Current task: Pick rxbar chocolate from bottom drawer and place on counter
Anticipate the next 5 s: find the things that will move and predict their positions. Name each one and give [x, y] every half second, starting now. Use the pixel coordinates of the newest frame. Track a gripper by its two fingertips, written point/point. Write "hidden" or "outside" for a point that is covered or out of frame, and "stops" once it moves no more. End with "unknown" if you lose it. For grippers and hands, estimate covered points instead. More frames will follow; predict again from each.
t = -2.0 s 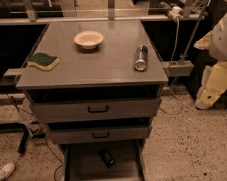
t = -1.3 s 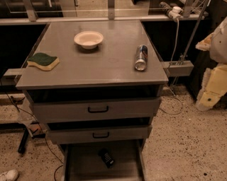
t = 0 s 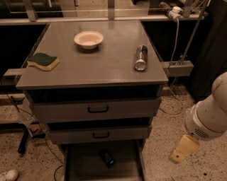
robot gripper: [172, 160]/[188, 113] [151, 167]/[170, 126] [133, 168]/[154, 131] [125, 167]/[147, 132] [122, 174]/[144, 141] [120, 180]/[141, 152] [120, 177]/[140, 155] [119, 178]/[139, 156] [114, 176]/[135, 158] [111, 176]/[132, 159] [108, 177]/[128, 161]

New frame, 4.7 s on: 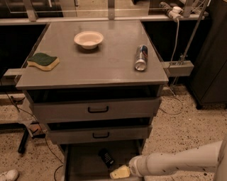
robot gripper: [111, 176]/[132, 159] [106, 178]/[126, 163] [102, 178]/[122, 163] [100, 177]/[120, 163] [98, 174]/[118, 162] [97, 172]/[116, 161] [95, 170]/[114, 160] [93, 169]/[113, 160] [92, 168]/[112, 159] stops

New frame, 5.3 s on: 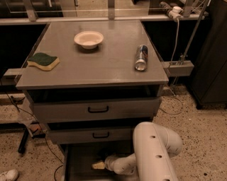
black rxbar chocolate bar: [106, 158] [106, 158] [106, 158] [108, 158] [108, 158] [101, 161] [100, 159] [106, 162] [111, 164] [111, 166] [111, 168]
robot gripper: [93, 166]/[113, 157] [97, 163]/[111, 158] [103, 160]/[108, 158] [104, 160]/[107, 158] [104, 160]/[107, 158] [102, 160]/[104, 158] [102, 160]/[104, 158] [107, 162]/[109, 160] [112, 164]/[114, 162] [113, 166]/[114, 164] [113, 168]/[114, 166]

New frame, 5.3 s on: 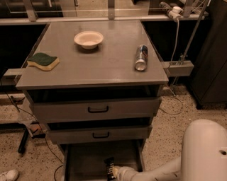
black rxbar chocolate bar: [111, 169] [109, 168] [108, 166] [108, 164] [107, 160] [105, 154] [104, 151] [103, 144] [102, 137] [100, 127] [96, 110]
robot gripper: [113, 170]/[115, 167] [112, 168]/[113, 166] [111, 166]/[112, 163] [110, 164]/[111, 161] [109, 160]/[110, 157] [107, 154]/[109, 151] [107, 151]/[109, 147] [106, 144]/[108, 141] [105, 137]/[107, 134] [104, 127]/[105, 124] [99, 111]/[101, 107]

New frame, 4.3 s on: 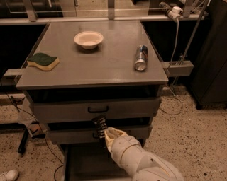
black rxbar chocolate bar: [101, 132] [97, 115] [95, 100] [95, 87] [96, 75] [95, 66] [92, 60] [88, 58] [82, 60] [82, 60] [84, 62]
robot gripper: [105, 133]/[107, 129] [101, 116]/[103, 113] [98, 101]/[101, 98] [98, 87]/[101, 84] [100, 75]/[102, 71] [99, 65]/[101, 62] [96, 59]/[98, 56] [92, 56]/[94, 53] [85, 57]/[87, 54] [85, 57]/[87, 54] [82, 58]/[88, 54]

